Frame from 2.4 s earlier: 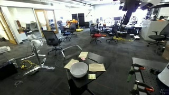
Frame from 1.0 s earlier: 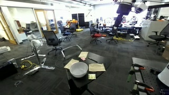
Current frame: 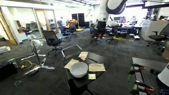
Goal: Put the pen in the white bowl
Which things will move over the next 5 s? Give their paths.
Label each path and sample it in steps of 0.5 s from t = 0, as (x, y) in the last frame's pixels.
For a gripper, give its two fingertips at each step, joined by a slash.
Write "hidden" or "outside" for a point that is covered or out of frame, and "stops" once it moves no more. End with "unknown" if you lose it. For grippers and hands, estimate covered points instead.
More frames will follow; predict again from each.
gripper: (101, 39)/(96, 40) (99, 44)/(94, 46) (100, 49)/(95, 52) (100, 49)/(95, 52) (98, 51)/(93, 54) (96, 53)/(91, 56) (96, 54)/(91, 57) (95, 55)/(91, 58) (95, 56)/(90, 59) (95, 57)/(90, 60) (95, 58)/(91, 61)

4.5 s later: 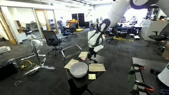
black pen: (93, 60) (93, 60) (93, 60) (93, 60) (92, 59) (91, 54) (88, 51) (86, 51) (83, 55) (83, 61) (80, 64)
gripper: (95, 57)/(90, 60) (95, 58)/(91, 61) (94, 59)/(92, 61) (93, 59)/(92, 60) (93, 59)/(92, 59) (91, 54)/(91, 55) (88, 51)/(88, 51) (85, 51)/(85, 51) (82, 56)/(82, 56) (82, 61)/(82, 61) (80, 64)/(80, 65)

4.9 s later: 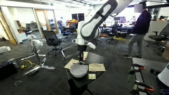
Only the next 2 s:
black pen: (81, 64) (77, 65) (77, 67) (77, 69) (76, 70)
gripper: (81, 64)/(81, 64) (77, 65)/(77, 66) (76, 64)/(76, 67) (76, 54)/(75, 58) (80, 46)/(79, 48)

